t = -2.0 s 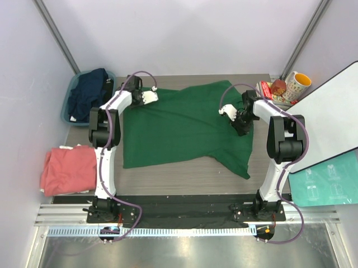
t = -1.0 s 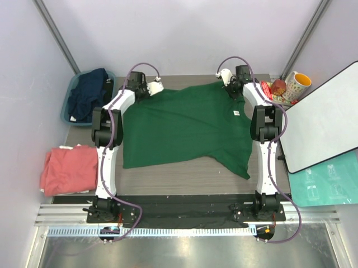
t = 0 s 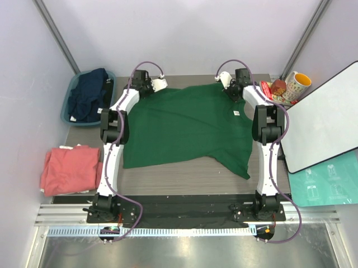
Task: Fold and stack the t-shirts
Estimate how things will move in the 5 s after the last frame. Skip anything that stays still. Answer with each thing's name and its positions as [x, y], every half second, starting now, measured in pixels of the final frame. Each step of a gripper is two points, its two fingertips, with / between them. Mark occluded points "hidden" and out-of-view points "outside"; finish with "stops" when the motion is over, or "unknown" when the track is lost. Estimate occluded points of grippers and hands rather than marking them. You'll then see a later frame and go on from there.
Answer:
robot's left gripper: [147, 90]/[147, 90] [146, 93]/[146, 93] [143, 92]/[146, 98] [144, 83]/[145, 84] [144, 105]/[144, 105] [143, 107]/[143, 107] [139, 104]/[141, 111] [134, 119]/[134, 133] [132, 150]/[128, 164] stops
robot's right gripper: [232, 98]/[232, 98] [234, 106]/[234, 106] [234, 103]/[239, 99] [234, 85]/[234, 85] [230, 91]/[230, 91] [237, 85]/[237, 85] [236, 85]/[245, 79] [232, 135]/[237, 125] [228, 160]/[230, 149] [239, 175]/[242, 163] [246, 186]/[251, 174]

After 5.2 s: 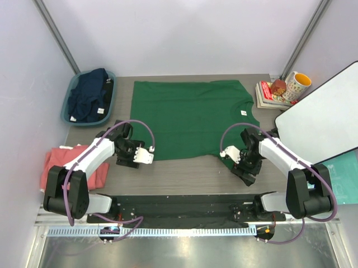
green t-shirt: [195, 122] [195, 122] [195, 122] [195, 122] [195, 121] [195, 121] [195, 121] [194, 117] [193, 114] [193, 112] [192, 110]
robot's left gripper: [132, 150]/[129, 163] [133, 150]/[129, 163] [133, 150]/[129, 163] [132, 149]/[129, 162] [132, 155]/[130, 168] [131, 152]/[130, 161] [131, 157]/[131, 157] [130, 149]/[130, 149] [128, 135]/[128, 135] [130, 126]/[130, 127] [131, 119]/[131, 119]
robot's right gripper: [247, 185]/[251, 174] [246, 183]/[249, 176] [247, 181]/[247, 181] [246, 170]/[246, 170] [244, 161]/[244, 161] [244, 158]/[244, 158] [245, 152]/[245, 152] [247, 134]/[247, 134] [252, 118]/[252, 118] [248, 108]/[248, 108] [248, 101]/[248, 101]

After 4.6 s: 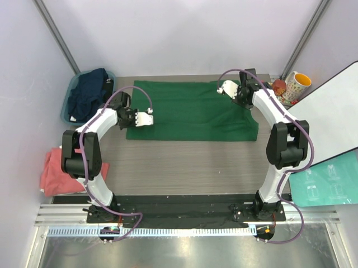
robot's left gripper: [130, 124]/[130, 124] [131, 116]/[131, 116] [132, 116]/[132, 116] [129, 106]/[131, 123] [138, 105]/[140, 122] [140, 106]/[142, 124] [140, 108]/[142, 125] stops
robot's right gripper: [248, 106]/[248, 106] [248, 99]/[248, 99] [247, 94]/[247, 94] [245, 97]/[245, 97] [241, 96]/[241, 96] [239, 101]/[245, 91] [219, 87]/[223, 83] [208, 107]/[210, 104] [212, 109]/[215, 106] [219, 108]/[221, 104] [216, 101]/[219, 97]

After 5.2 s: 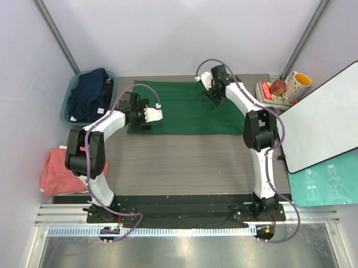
robot's right gripper: [215, 104]/[218, 100] [215, 108]/[215, 108] [220, 108]/[220, 108] [225, 107]/[225, 107] [213, 101]/[218, 97] [208, 104]/[212, 101] [208, 104]/[213, 99] [209, 103]/[210, 101] [209, 102]/[209, 102] [206, 100]/[208, 98] [217, 92]/[217, 92]

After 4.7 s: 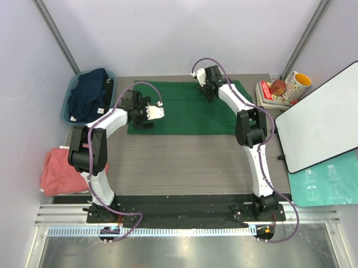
robot's left gripper: [141, 107]/[144, 124] [142, 107]/[144, 124] [142, 107]/[144, 124] [142, 106]/[145, 123] [142, 105]/[145, 123] [142, 105]/[145, 123] [143, 106]/[145, 124] [141, 119]/[141, 137] [141, 120]/[141, 138] [140, 124]/[140, 142] [141, 128]/[140, 134]
robot's right gripper: [209, 99]/[213, 95] [227, 95]/[229, 95] [229, 98]/[229, 98] [222, 101]/[222, 101] [217, 108]/[217, 108] [223, 101]/[223, 101] [226, 94]/[228, 93] [236, 109]/[236, 109] [235, 130]/[239, 122] [240, 144]/[242, 132] [240, 128]/[241, 118]

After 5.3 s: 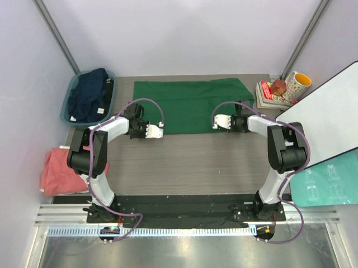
green t-shirt: [194, 107] [195, 123] [196, 141] stops
robot's left gripper: [140, 134]/[140, 135] [134, 151]/[134, 152] [131, 169]/[130, 171] [134, 143]/[130, 163] [134, 109]/[137, 127] [135, 106]/[137, 124] [137, 105]/[138, 122] [138, 105]/[140, 122] [139, 108]/[140, 125] stops
robot's right gripper: [240, 128]/[241, 127] [244, 147]/[244, 147] [246, 166]/[246, 164] [241, 158]/[241, 145] [233, 100]/[242, 95] [225, 98]/[233, 96] [223, 101]/[228, 102] [225, 102]/[226, 102] [221, 107]/[222, 106] [221, 106]/[226, 104] [221, 95]/[228, 93]

